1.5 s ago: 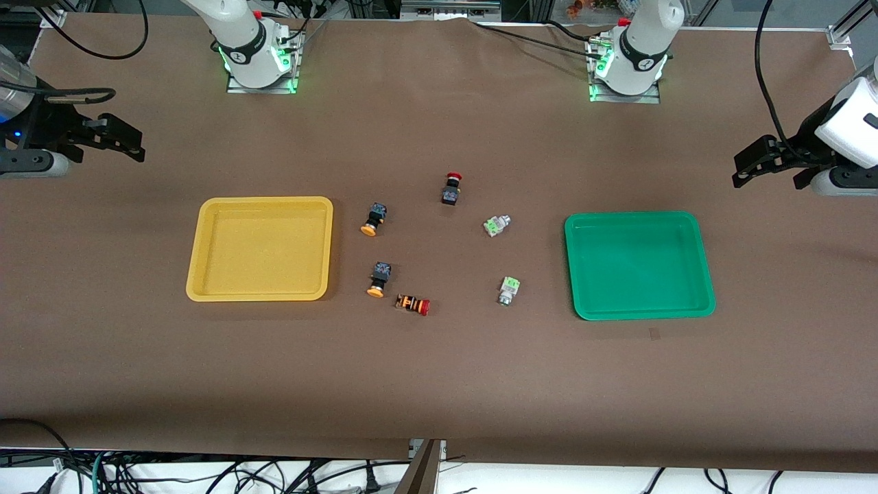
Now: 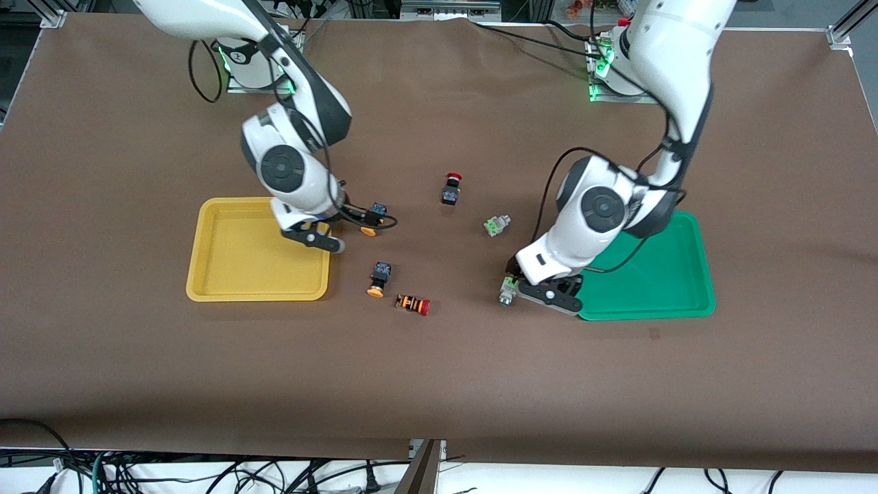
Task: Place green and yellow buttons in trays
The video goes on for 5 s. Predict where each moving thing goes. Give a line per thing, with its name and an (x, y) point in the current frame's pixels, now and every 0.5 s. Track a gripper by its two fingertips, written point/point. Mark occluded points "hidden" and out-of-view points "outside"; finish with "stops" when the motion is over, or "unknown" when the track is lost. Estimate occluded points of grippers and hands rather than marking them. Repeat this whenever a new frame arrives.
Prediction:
yellow push button: (373, 220) (373, 220) (350, 220) (300, 223) (251, 234) (239, 240) (239, 242) (239, 242) (239, 242) hidden hidden
green push button: (508, 291) (508, 291) (524, 292) (543, 294) hidden (609, 270) stops
robot's left gripper: (517, 279)/(554, 293) (498, 273)/(530, 287) (505, 282)/(520, 288) (598, 262)/(615, 269) (604, 257)/(624, 267) (548, 230)/(578, 256) (488, 215)/(509, 243) (488, 221)/(499, 236) (499, 218)/(509, 230) (594, 239)/(607, 251) (625, 257)/(640, 270)
robot's right gripper: (327, 212)/(363, 223) (359, 217)/(389, 228) (365, 220)/(378, 225) (252, 239)/(267, 240) (223, 241)/(247, 240) (290, 256)/(326, 259) (343, 270)/(376, 275) (357, 273)/(391, 278) (365, 282)/(381, 285) (304, 266)/(322, 267) (279, 239)/(298, 240)

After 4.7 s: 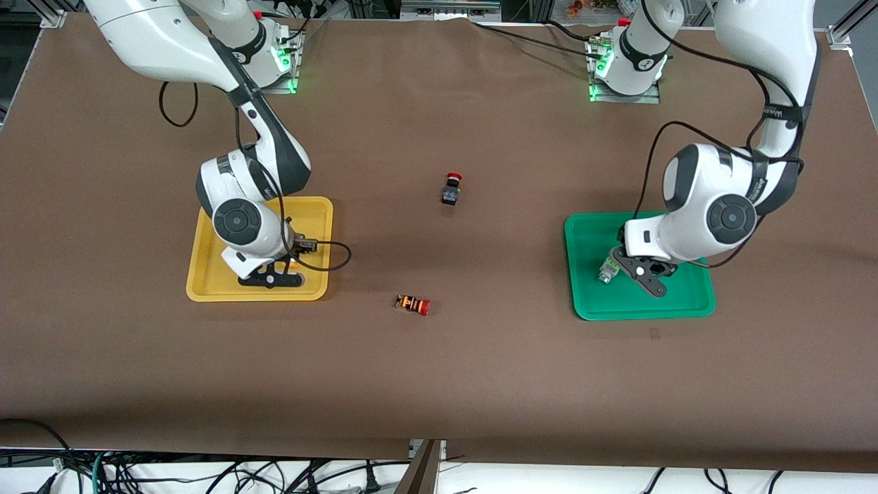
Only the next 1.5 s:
robot's left gripper: (623, 249)/(636, 261) (628, 259)/(652, 279) (677, 217)/(721, 241) (734, 169)/(791, 177)
robot's right gripper: (285, 251)/(302, 252) (260, 243)/(290, 245) (168, 212)/(218, 209) (116, 173)/(171, 169)

